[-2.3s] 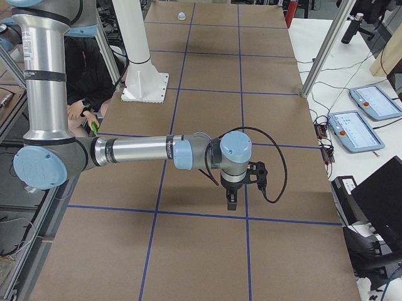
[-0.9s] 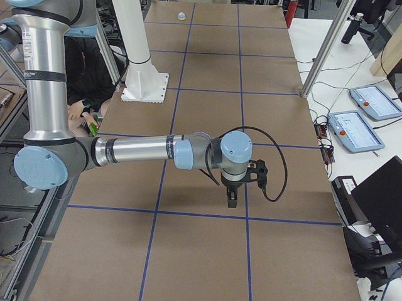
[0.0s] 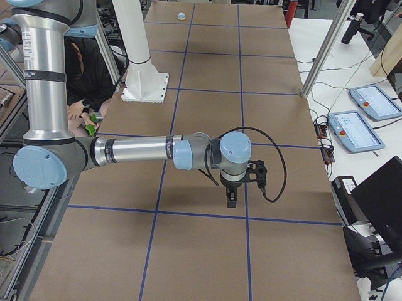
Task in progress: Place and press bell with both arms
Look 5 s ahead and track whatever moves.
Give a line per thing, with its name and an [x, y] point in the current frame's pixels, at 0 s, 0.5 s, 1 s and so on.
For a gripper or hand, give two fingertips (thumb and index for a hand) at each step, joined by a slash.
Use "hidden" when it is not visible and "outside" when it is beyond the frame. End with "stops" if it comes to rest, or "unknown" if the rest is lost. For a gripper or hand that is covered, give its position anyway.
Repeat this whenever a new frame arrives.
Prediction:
hand on the left: [94, 124]/[91, 130] [95, 123]/[91, 129] [96, 121]/[93, 126] [99, 118]/[97, 124] [99, 117]/[98, 124] [97, 118]/[97, 124] [92, 118]/[90, 125] [86, 119]/[84, 126] [87, 123]/[83, 129] [89, 127]/[84, 132] [81, 125]/[76, 131]
robot's left gripper: outside/[209, 3] [189, 1]/[197, 11] [183, 9]/[192, 16] [181, 9]/[191, 12] [179, 12]/[189, 13] [179, 15]/[189, 16] [176, 16]/[186, 17] [176, 19]/[186, 20] [176, 18]/[186, 19] stops
robot's right gripper: [230, 181]/[231, 203] [230, 181]/[231, 203] [230, 179]/[231, 202] [231, 177]/[232, 199] [231, 174]/[233, 196] stops

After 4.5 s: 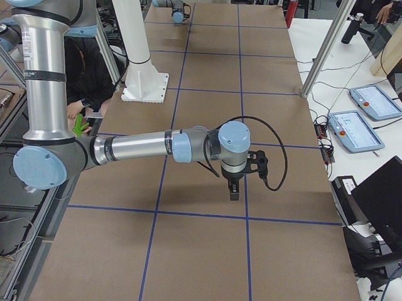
small blue and white bell: hidden hidden hidden hidden hidden hidden hidden hidden hidden [243, 31] [243, 46]
hand on the left: [90, 127]/[85, 132] [81, 125]/[77, 131] [73, 124]/[69, 129] [72, 124]/[68, 130] [71, 124]/[67, 130] [72, 124]/[68, 130] [73, 124]/[68, 130] stops
robot's left gripper: [176, 16]/[186, 17] [175, 16]/[185, 17] [174, 17]/[184, 18] [175, 17]/[182, 18] [175, 13]/[181, 14] [173, 6]/[180, 8] [179, 7]/[186, 10] [205, 14]/[212, 18] [228, 22]/[233, 28] [244, 37]/[246, 42] [248, 54]/[247, 59]
robot's right gripper: [232, 174]/[234, 196] [232, 173]/[234, 195] [232, 173]/[234, 195] [231, 173]/[234, 195] [231, 172]/[233, 194] [231, 171]/[233, 193] [230, 171]/[232, 193] [230, 171]/[232, 193] [229, 172]/[231, 194] [229, 167]/[232, 188] [228, 165]/[231, 186]

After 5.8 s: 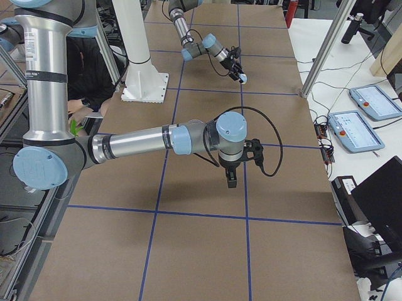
small blue and white bell: [242, 78] [241, 84] [240, 86] [239, 88] [237, 89] [235, 90] stops
hand on the left: [75, 124]/[71, 130] [83, 127]/[80, 135] [81, 127]/[79, 135] [79, 127]/[76, 134] outside outside outside [80, 134]/[76, 140] [78, 133]/[75, 140] stops
robot's left gripper: [243, 79]/[241, 85] [242, 83]/[240, 89] [242, 86]/[239, 92] [241, 87]/[238, 93] [240, 85]/[237, 93] [245, 82]/[241, 89] [256, 69]/[253, 77] [259, 50]/[256, 58] [255, 34]/[251, 42] [251, 27]/[247, 34] [250, 26]/[246, 34]
robot's right gripper: [228, 163]/[231, 184] [228, 162]/[231, 184] [229, 162]/[232, 183] [229, 162]/[232, 183] [229, 162]/[233, 183] [232, 158]/[236, 179] [248, 136]/[251, 154] [252, 102]/[253, 116] [248, 83]/[247, 94] [246, 81]/[246, 82] [239, 83]/[239, 83]

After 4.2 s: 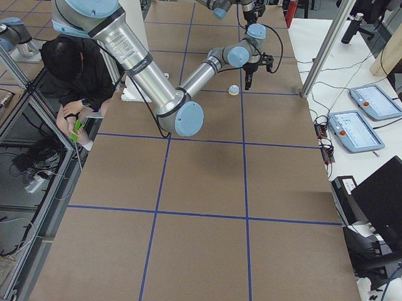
hand on the left: [77, 133]/[74, 139] [77, 131]/[74, 139] [80, 130]/[77, 140] [81, 130]/[78, 140] [81, 130]/[79, 140] [82, 129]/[80, 138] [84, 128]/[82, 136] [85, 126]/[83, 133] [85, 124]/[83, 131] [85, 123]/[83, 129] [84, 121]/[83, 127]
hand on the right: [63, 112]/[65, 117] [63, 112]/[65, 117] [63, 112]/[65, 117] [63, 112]/[65, 117] [63, 112]/[65, 117] [68, 114]/[70, 121] [75, 118]/[78, 125] [83, 122]/[86, 130] [84, 122]/[88, 130] [84, 121]/[88, 129] [84, 119]/[87, 127]
robot's left gripper: [254, 30]/[249, 38] [251, 26]/[246, 34] [250, 26]/[246, 34] [250, 26]/[246, 34] [250, 26]/[246, 34] [250, 26]/[246, 34] [250, 26]/[246, 34] [250, 26]/[246, 34] [249, 25]/[245, 32] [247, 14]/[242, 21] [243, 1]/[238, 8]
robot's right gripper: [247, 82]/[246, 89] [244, 81]/[244, 81] [238, 84]/[238, 84] [238, 84]/[238, 84] [238, 85]/[238, 85] [237, 87]/[237, 87] [236, 87]/[236, 87] [238, 83]/[238, 83] [245, 73]/[245, 78] [250, 92]/[253, 104] [250, 129]/[256, 144]

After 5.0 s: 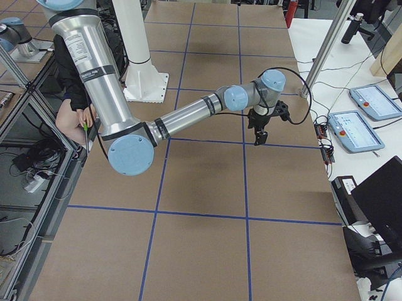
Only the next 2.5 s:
hand on the left: [84, 121]/[83, 127] outside outside outside outside [83, 110]/[80, 117]
robot's left gripper: [243, 1]/[238, 8] outside outside stops
robot's right gripper: [250, 129]/[256, 145] [236, 165]/[243, 184] [233, 176]/[238, 197] [224, 188]/[226, 210] [214, 192]/[214, 214] [213, 195]/[213, 218]

